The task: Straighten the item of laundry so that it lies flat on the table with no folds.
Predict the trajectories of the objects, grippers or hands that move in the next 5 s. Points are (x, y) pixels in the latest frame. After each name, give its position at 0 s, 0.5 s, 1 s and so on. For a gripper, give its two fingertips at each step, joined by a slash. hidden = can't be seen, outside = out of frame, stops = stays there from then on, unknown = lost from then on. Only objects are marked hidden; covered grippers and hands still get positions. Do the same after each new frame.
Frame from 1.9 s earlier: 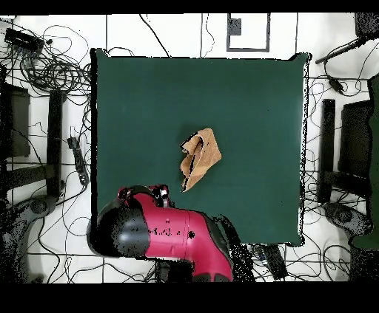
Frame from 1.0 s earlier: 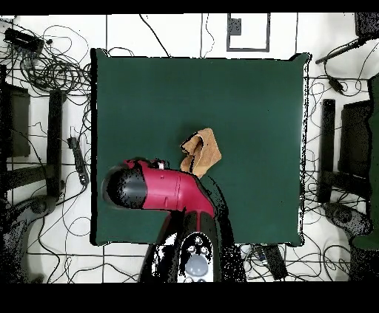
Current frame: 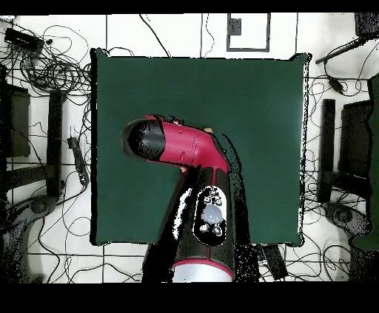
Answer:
orange-brown towel: (200, 156) (200, 156) (200, 156) (200, 156) (200, 156) (202, 156) (205, 156) (209, 157) (210, 159) stops
gripper: (158, 122)/(171, 124) (162, 123)/(175, 125) (167, 125)/(179, 127) (174, 128)/(185, 131) (174, 129)/(186, 131) (185, 134)/(196, 137) (202, 143)/(213, 147) (226, 142)/(237, 147) (227, 149)/(237, 153) (227, 149)/(238, 152) (223, 150)/(235, 153)

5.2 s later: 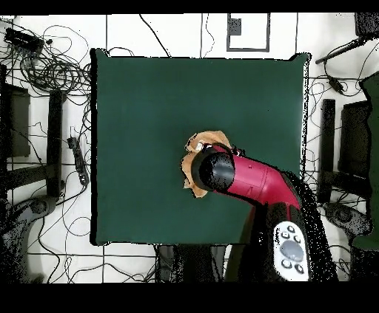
orange-brown towel: (210, 162) (210, 161) (210, 161) (210, 161) (210, 161) (211, 161) (214, 162) (220, 165) (225, 168) (229, 172) (241, 186)
gripper: (216, 147)/(228, 150) (207, 140)/(220, 143) (203, 141)/(215, 145) (200, 141)/(212, 144) (196, 147)/(207, 150) (199, 148)/(209, 151) (199, 145)/(209, 149) (215, 149)/(225, 153) (217, 151)/(227, 155) (222, 157)/(232, 160) (236, 176)/(247, 179)

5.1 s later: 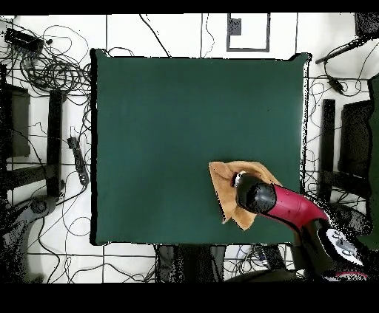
orange-brown towel: (243, 189) (244, 189) (245, 188) (245, 188) (245, 188) (245, 187) (244, 182) (243, 171) (242, 160) (242, 150) (242, 142)
gripper: (237, 177)/(248, 180) (238, 178)/(249, 180) (235, 175)/(246, 177) (235, 174)/(246, 176) (236, 174)/(247, 176) (236, 174)/(247, 176) (235, 169)/(246, 170) (233, 157)/(244, 157) (233, 146)/(245, 147) (234, 131)/(245, 132) (236, 116)/(247, 118)

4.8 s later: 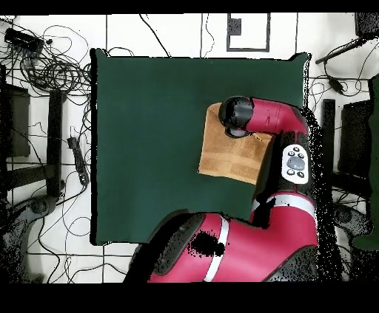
gripper: (235, 122)/(246, 123) (236, 110)/(248, 111) (237, 107)/(248, 108) (238, 101)/(250, 103) (235, 91)/(248, 93) (213, 90)/(226, 92) (208, 86)/(221, 89) (220, 96)/(232, 100) (233, 105)/(245, 109) (232, 113)/(242, 117) (229, 118)/(239, 122)

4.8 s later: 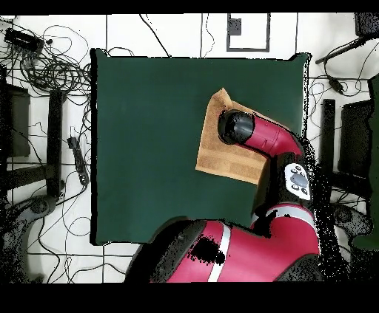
gripper: (229, 118)/(240, 122) (229, 118)/(239, 122) (229, 118)/(239, 122) (228, 117)/(238, 121) (226, 115)/(237, 118) (220, 124)/(231, 128) (219, 133)/(229, 137) (223, 141)/(233, 145) (226, 142)/(235, 146) (226, 142)/(236, 146) (231, 141)/(241, 146)

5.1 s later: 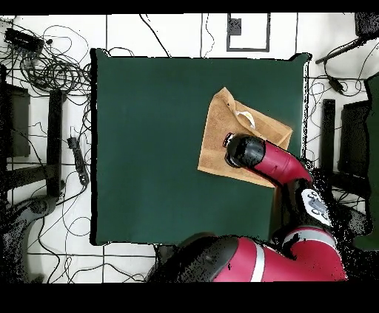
gripper: (233, 141)/(243, 146) (245, 132)/(255, 137) (247, 128)/(257, 133) (246, 128)/(256, 133) (244, 129)/(254, 134) (243, 129)/(253, 133) (234, 129)/(245, 133) (234, 128)/(244, 132) (237, 126)/(247, 130) (241, 123)/(251, 128) (242, 123)/(251, 128)

